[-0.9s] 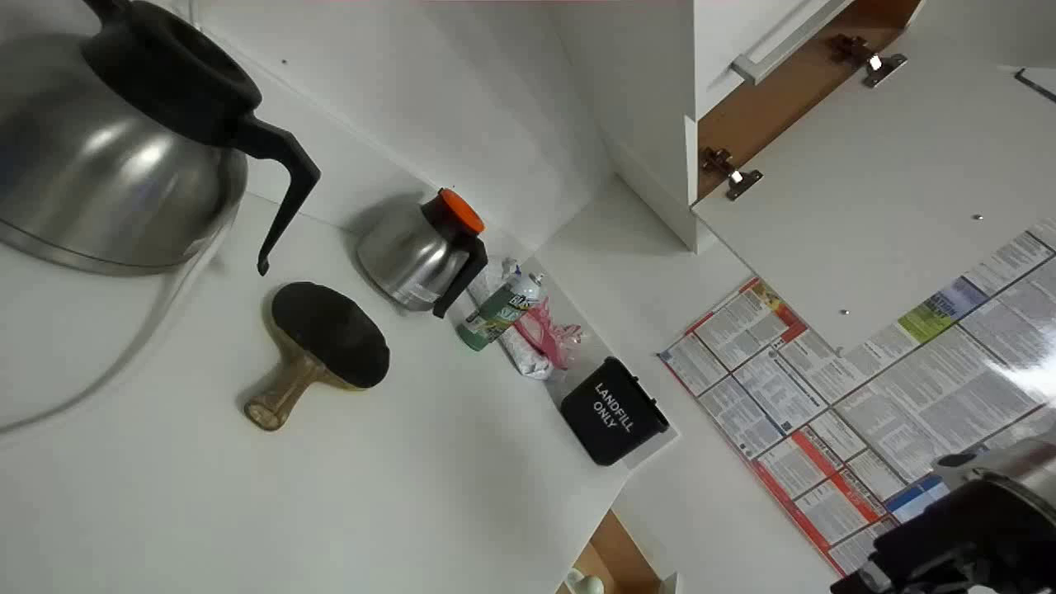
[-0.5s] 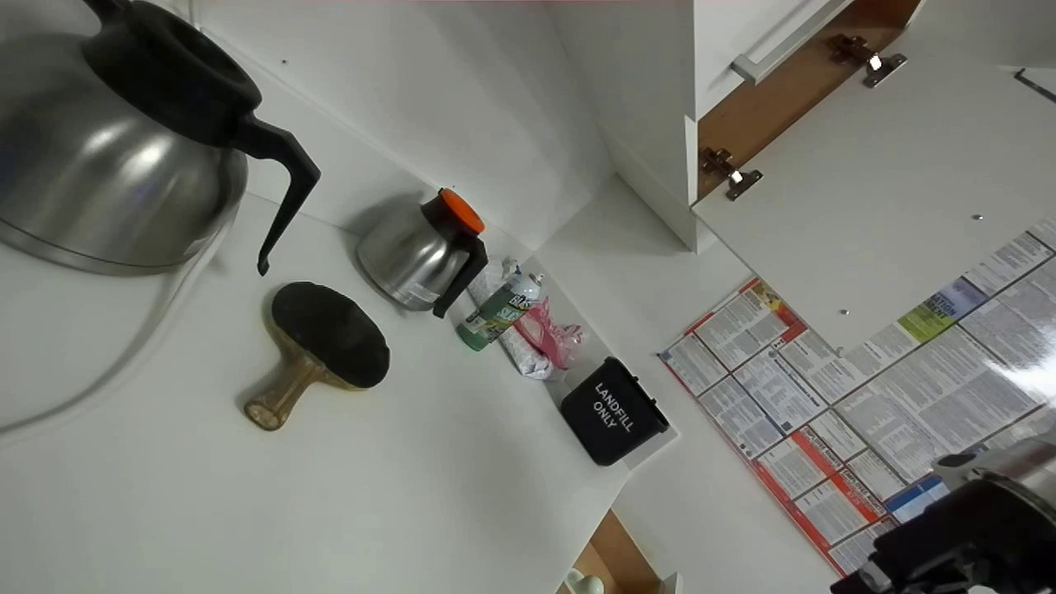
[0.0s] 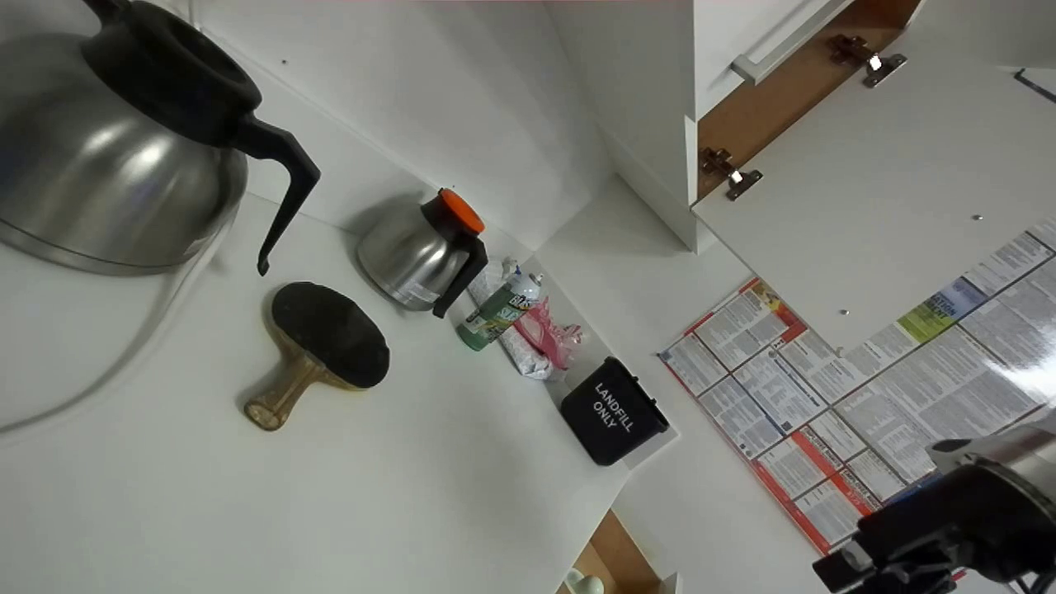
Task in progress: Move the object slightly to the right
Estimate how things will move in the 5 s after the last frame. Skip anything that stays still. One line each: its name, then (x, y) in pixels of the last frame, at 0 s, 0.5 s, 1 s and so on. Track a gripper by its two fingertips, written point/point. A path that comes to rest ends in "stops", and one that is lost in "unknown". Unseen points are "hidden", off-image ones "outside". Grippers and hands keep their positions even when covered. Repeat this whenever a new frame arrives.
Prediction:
black ping-pong paddle: (322, 350) (322, 350) (322, 350) (322, 350) (322, 350) (322, 350) (322, 350) (322, 350) (322, 350) (302, 330) (299, 322)
gripper: outside/(820, 579) (722, 506)/(695, 470) (628, 448)/(595, 407) (610, 438)/(575, 397) (571, 430)/(532, 390) (505, 423)/(458, 382) (437, 413)/(381, 371) (373, 375)/(309, 327) (332, 390)/(254, 348) (310, 378)/(275, 359) (313, 371)/(288, 358)

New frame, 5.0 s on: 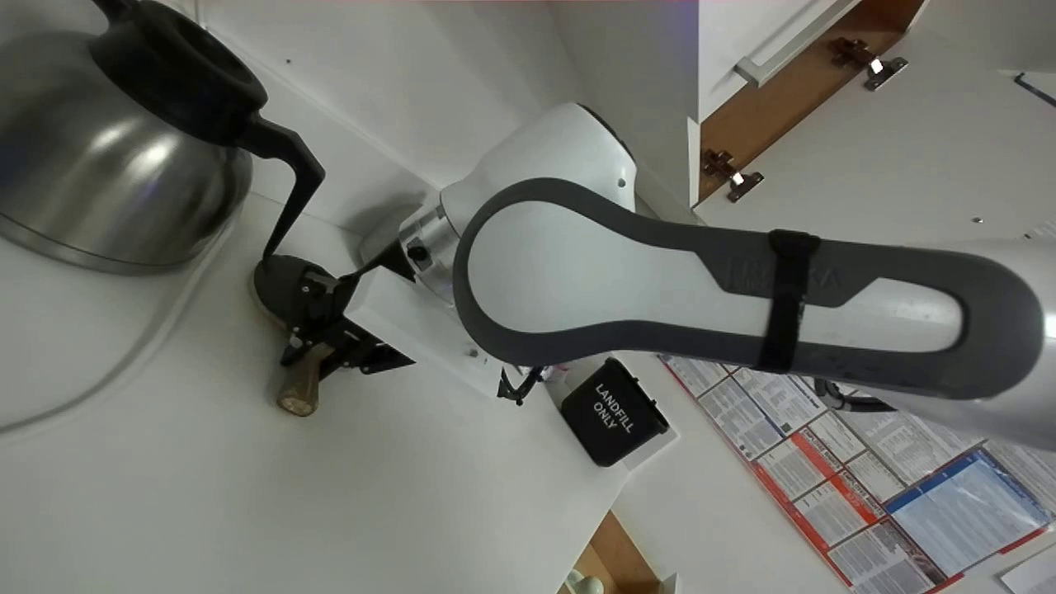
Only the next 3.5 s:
black ping-pong paddle: (299, 322) (374, 337) (442, 364) (510, 392) (555, 415) (538, 424) (522, 433) (513, 437)
gripper: (313, 371)/(288, 358) (403, 370)/(381, 357) (519, 393)/(503, 376) (556, 415)/(545, 397) (535, 428)/(527, 409) (535, 432)/(517, 390) (564, 417)/(535, 355) (571, 428)/(538, 364)

